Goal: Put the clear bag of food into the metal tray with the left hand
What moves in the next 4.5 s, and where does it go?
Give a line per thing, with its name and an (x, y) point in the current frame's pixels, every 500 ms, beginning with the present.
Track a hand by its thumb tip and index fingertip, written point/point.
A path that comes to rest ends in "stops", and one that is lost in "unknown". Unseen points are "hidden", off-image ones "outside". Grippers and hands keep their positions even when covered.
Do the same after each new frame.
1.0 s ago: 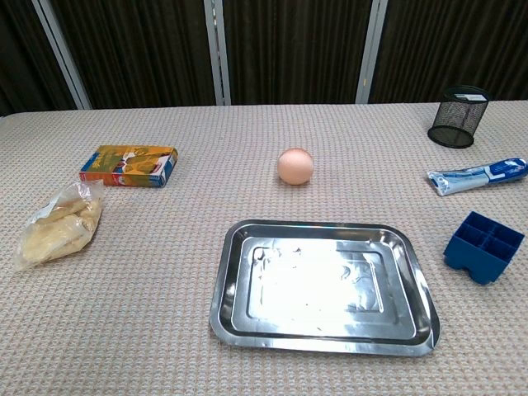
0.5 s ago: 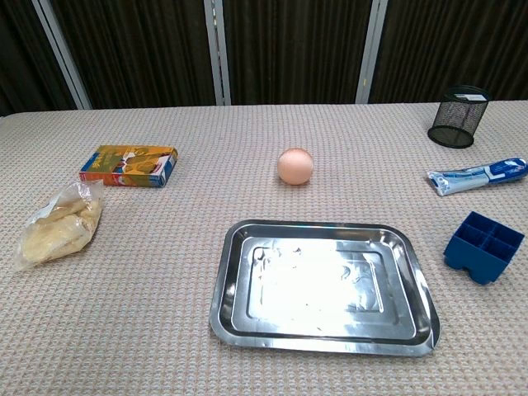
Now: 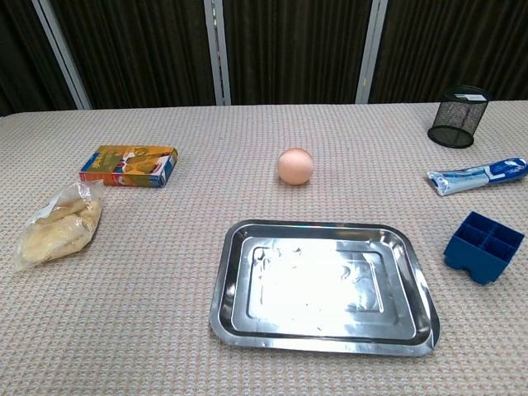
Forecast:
clear bag of food: (61, 225) (61, 225) (61, 225) (61, 225) (70, 220) (106, 200) (194, 182) (277, 245) (290, 297) (290, 297)
left robot hand: outside outside (0, 210)/(23, 128) (34, 237)/(70, 156) (70, 230)/(96, 183) (107, 202)/(130, 168) (189, 189)/(226, 149) (269, 233)/(318, 161) (192, 209)/(239, 100) (62, 160)/(95, 55)

